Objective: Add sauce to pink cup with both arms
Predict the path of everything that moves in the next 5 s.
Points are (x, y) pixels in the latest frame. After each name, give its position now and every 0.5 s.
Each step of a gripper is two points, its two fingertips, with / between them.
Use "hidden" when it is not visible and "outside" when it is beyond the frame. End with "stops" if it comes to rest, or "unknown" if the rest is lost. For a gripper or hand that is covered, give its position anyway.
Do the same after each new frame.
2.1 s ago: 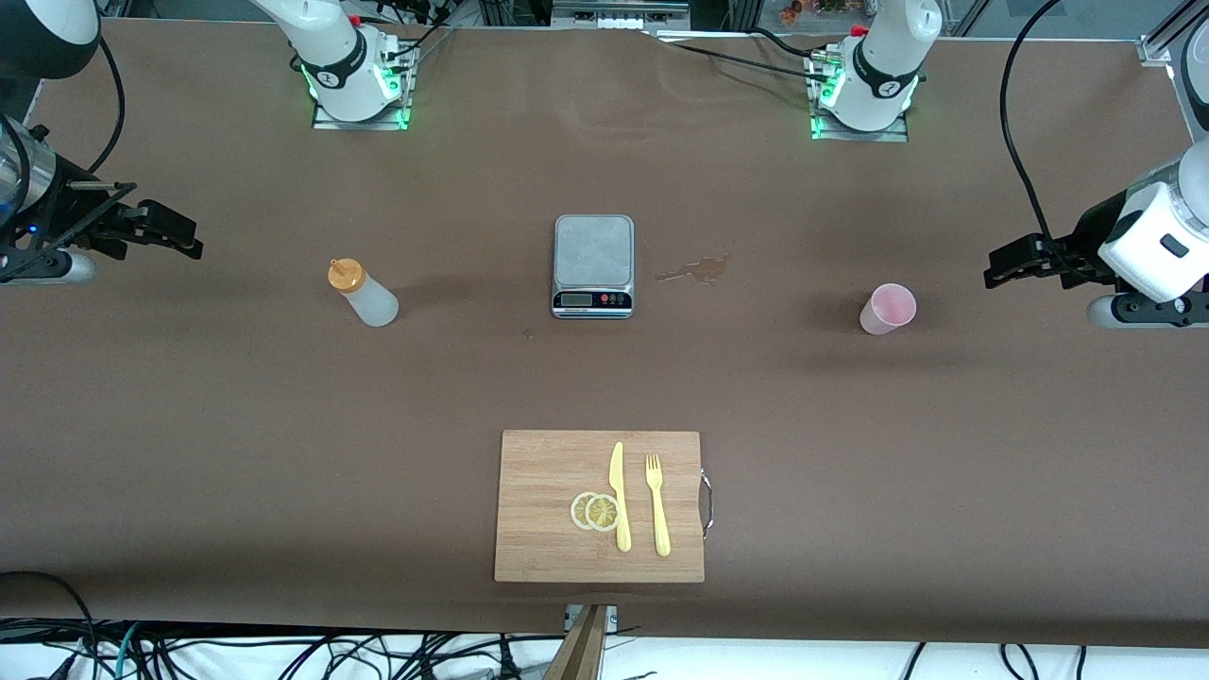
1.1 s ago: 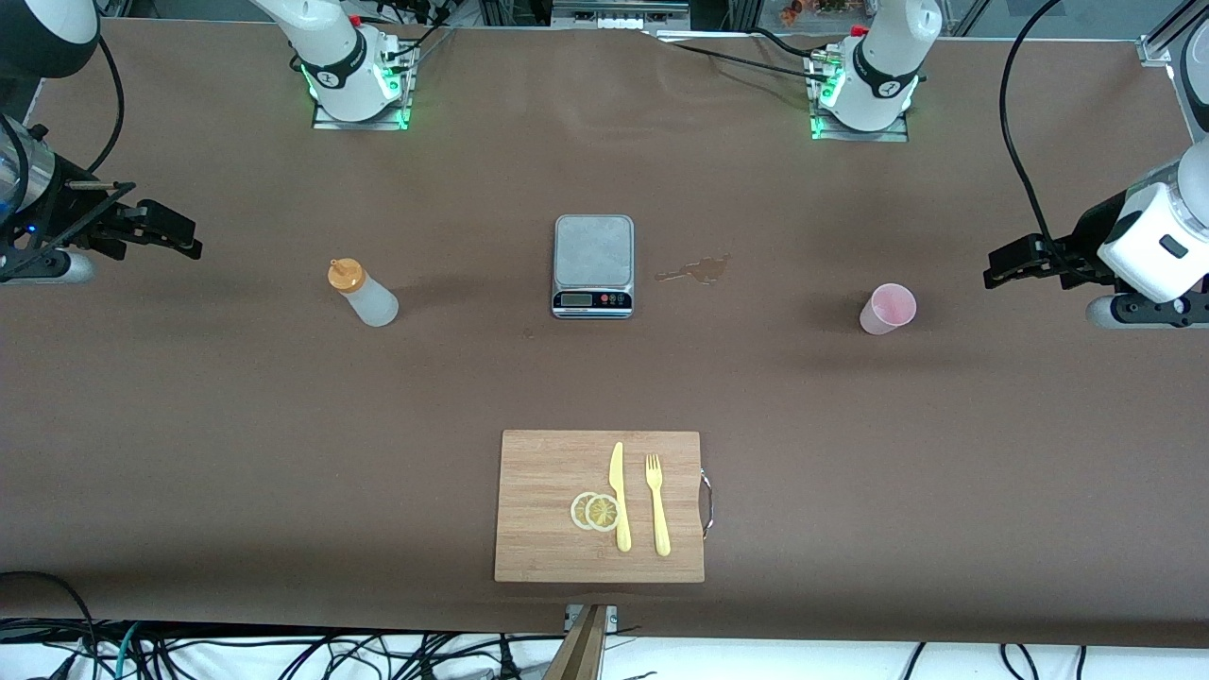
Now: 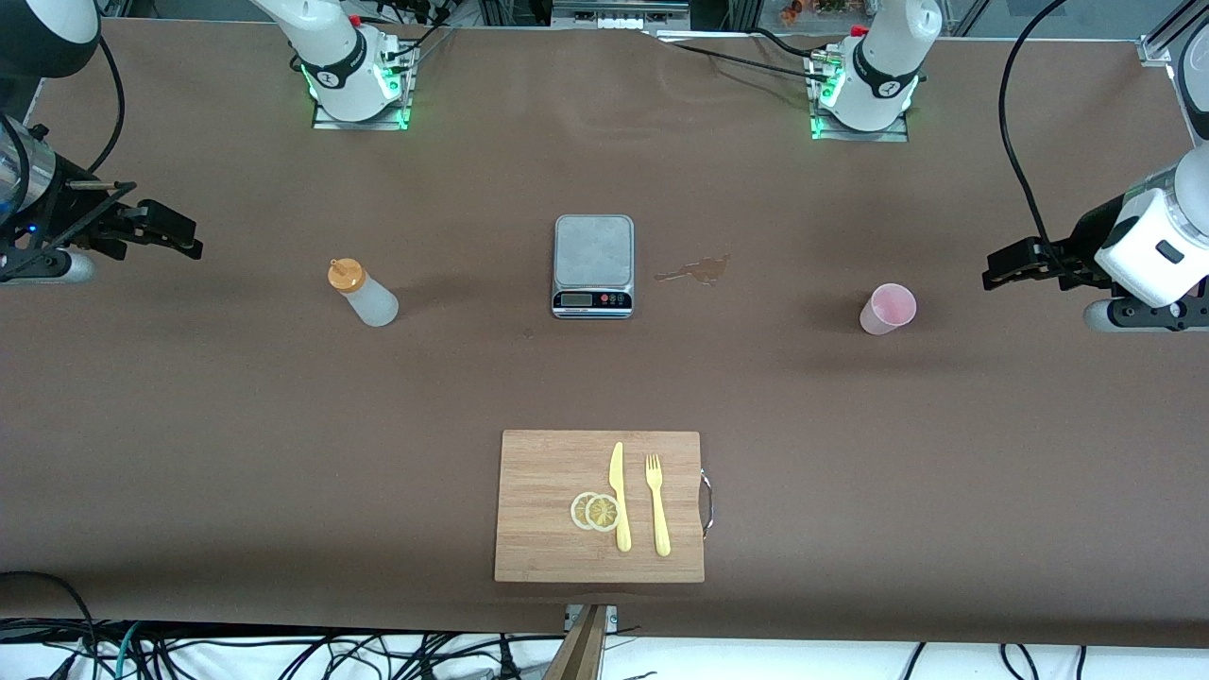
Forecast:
pink cup: (888, 308) (888, 308) (888, 308) (888, 308) (888, 308) (890, 311) (893, 315) (810, 323) (693, 289) (646, 267) (610, 248)
robot's left gripper: (988, 282)/(1058, 281) (973, 285)/(1039, 284) (937, 307)/(993, 309) (903, 312)/(953, 314) (895, 308)/(943, 311) (900, 307)/(926, 309) (914, 313)/(916, 313) (840, 327)/(842, 327) (711, 282)/(712, 283) (637, 250)/(638, 250) (619, 237)/(621, 237)

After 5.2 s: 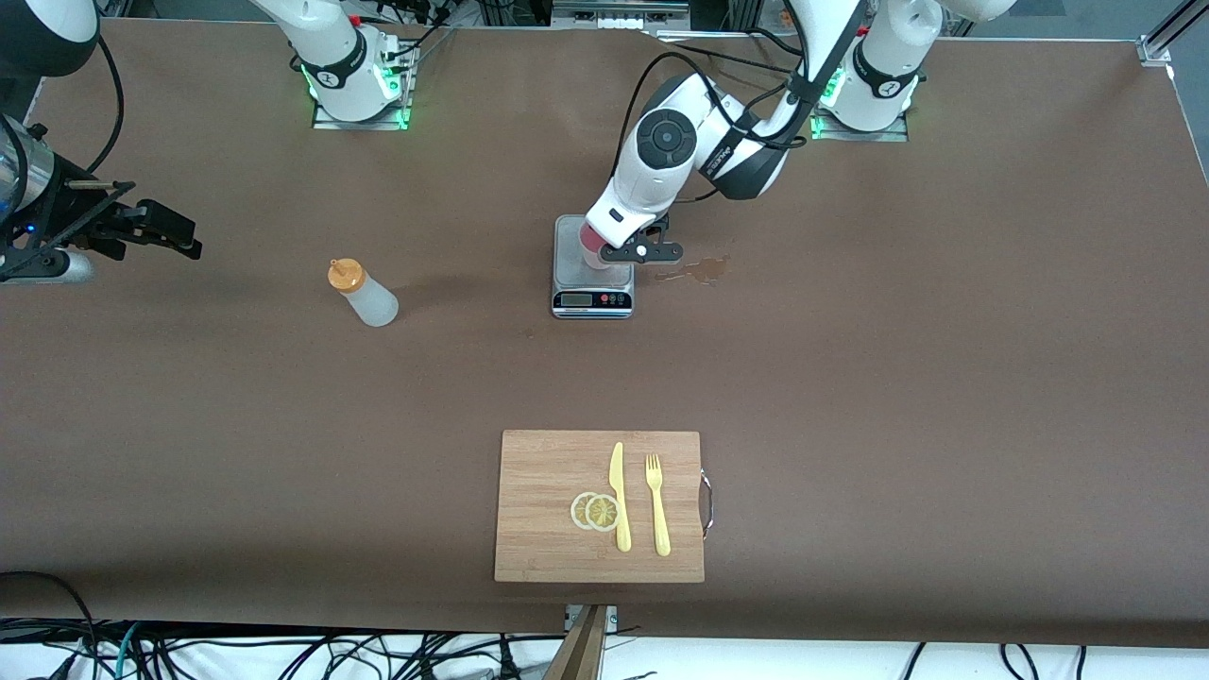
sauce bottle with orange cap: (365, 295) (365, 295) (365, 295) (365, 295) (365, 295) (365, 295) (365, 295) (365, 297) (367, 301) (384, 304) (430, 292)
robot's left gripper: (617, 235)/(621, 235) (600, 232)/(631, 231) (658, 268)/(717, 262) (853, 310)/(920, 311) (995, 289)/(1063, 288) (993, 278)/(1061, 281) stops
robot's right gripper: (125, 254)/(195, 253) (128, 253)/(197, 252) (154, 245)/(221, 236) (174, 267)/(215, 223) (225, 295)/(229, 239) (297, 321)/(284, 269) (350, 324)/(337, 277) (374, 311)/(359, 269) (378, 303)/(368, 278) (400, 318)/(390, 290) (448, 313)/(441, 284)

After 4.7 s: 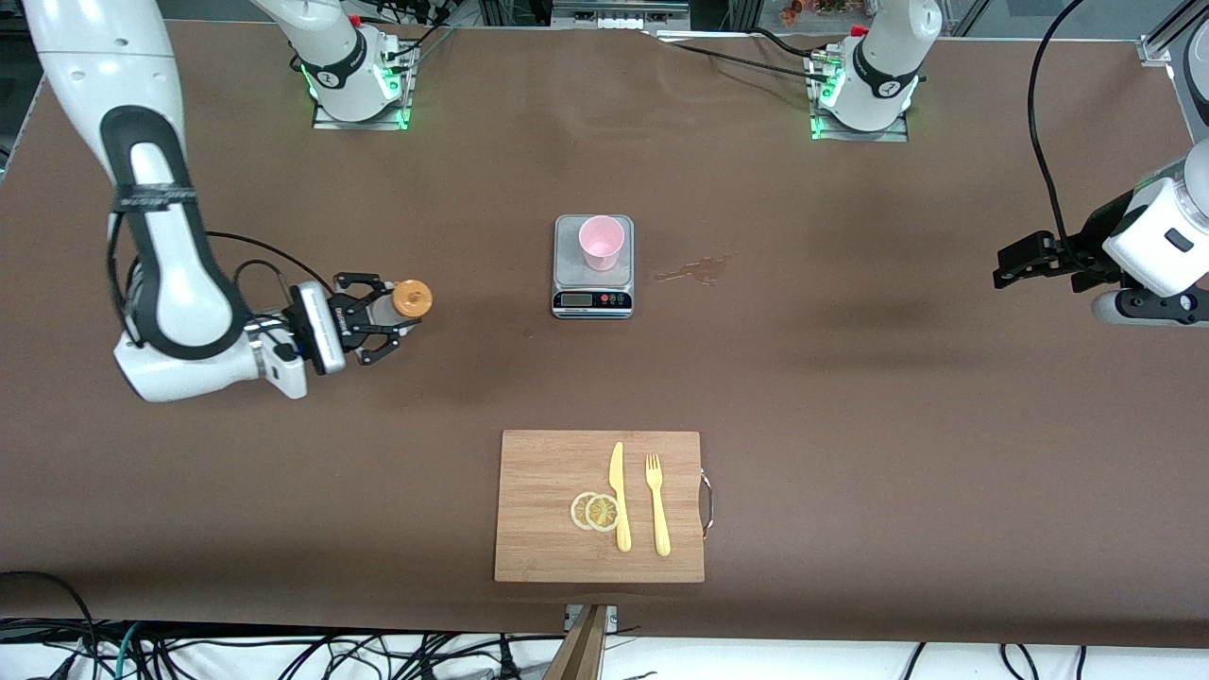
sauce bottle with orange cap: (399, 304) (448, 284) (495, 263) (514, 247) (520, 232) (521, 218) (521, 213) (521, 215) (521, 222) (521, 225) (505, 238)
robot's right gripper: (419, 318)/(410, 289) (456, 303)/(450, 274) (494, 282)/(491, 253) (513, 263)/(514, 242) (522, 249)/(525, 228) (521, 229)/(523, 209) (519, 228)/(522, 209) (518, 230)/(521, 211) (520, 236)/(524, 219) (521, 239)/(525, 221) (519, 247)/(523, 228)

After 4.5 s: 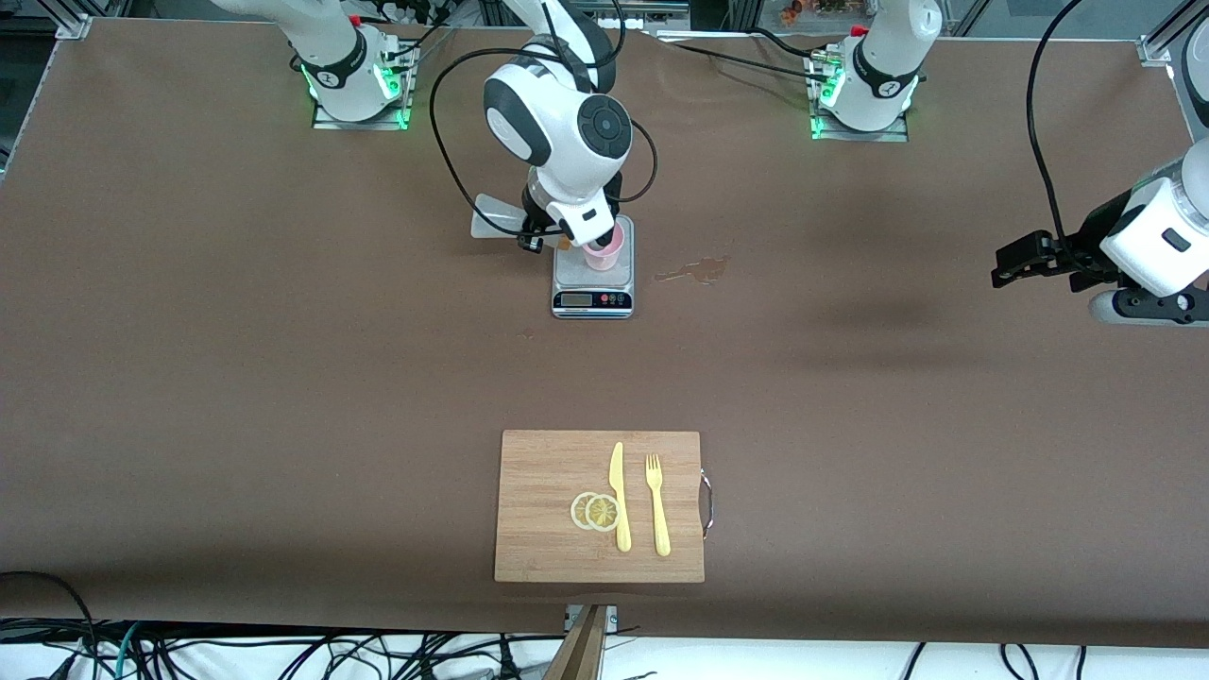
sauce bottle with orange cap: (521, 225) (504, 238) (486, 252) (451, 264) (395, 275) (366, 287) (360, 298) stops
robot's right gripper: (522, 239)/(525, 221) (517, 247)/(521, 228) (499, 260)/(502, 239) (455, 278)/(456, 255) (402, 285)/(398, 262) (380, 292)/(373, 271) (372, 303)/(364, 281) (345, 315)/(326, 269) (270, 308)/(250, 254) (230, 300)/(228, 245) (190, 267)/(222, 221)

